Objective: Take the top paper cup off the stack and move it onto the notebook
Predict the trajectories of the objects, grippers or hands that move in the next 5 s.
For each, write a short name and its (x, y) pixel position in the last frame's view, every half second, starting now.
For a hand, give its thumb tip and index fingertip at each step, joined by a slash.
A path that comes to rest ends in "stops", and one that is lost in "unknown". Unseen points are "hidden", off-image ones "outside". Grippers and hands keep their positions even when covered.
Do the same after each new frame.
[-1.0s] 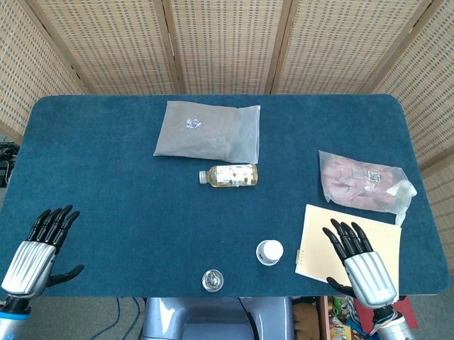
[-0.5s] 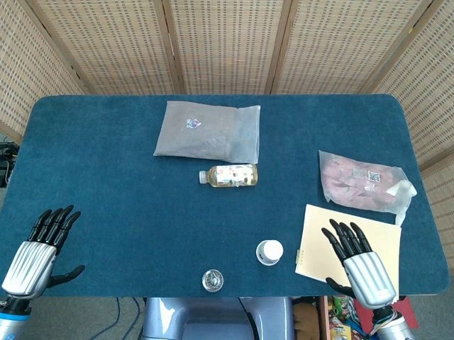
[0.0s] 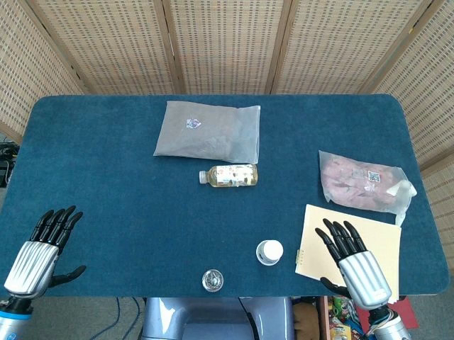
right robot hand: (321, 278)/(316, 229) (296, 276)/(282, 240) (277, 280)/(260, 246) (268, 275)/(250, 243) (271, 265)/(251, 234) (275, 262)/(256, 231) (279, 260)/(261, 232) (279, 259)/(262, 232) (279, 258)/(263, 234) (279, 257)/(264, 236) (280, 254)/(264, 234)

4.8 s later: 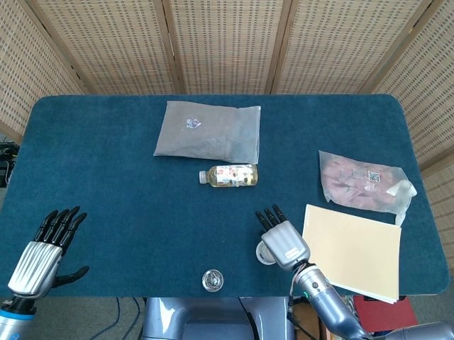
white paper cup: (270, 251) (274, 246) (272, 246) (268, 236) (274, 222) (297, 219) (333, 212) (338, 225) (340, 233) stops
right robot hand: (279, 256)/(264, 236) (282, 251)/(265, 231) (279, 248)/(261, 229) (277, 237)/(258, 216) (284, 223)/(265, 203) (305, 229)/(292, 197) (339, 222)/(335, 198) (344, 233)/(341, 210) (347, 241)/(343, 209) (344, 240)/(337, 192) (340, 239)/(332, 186)

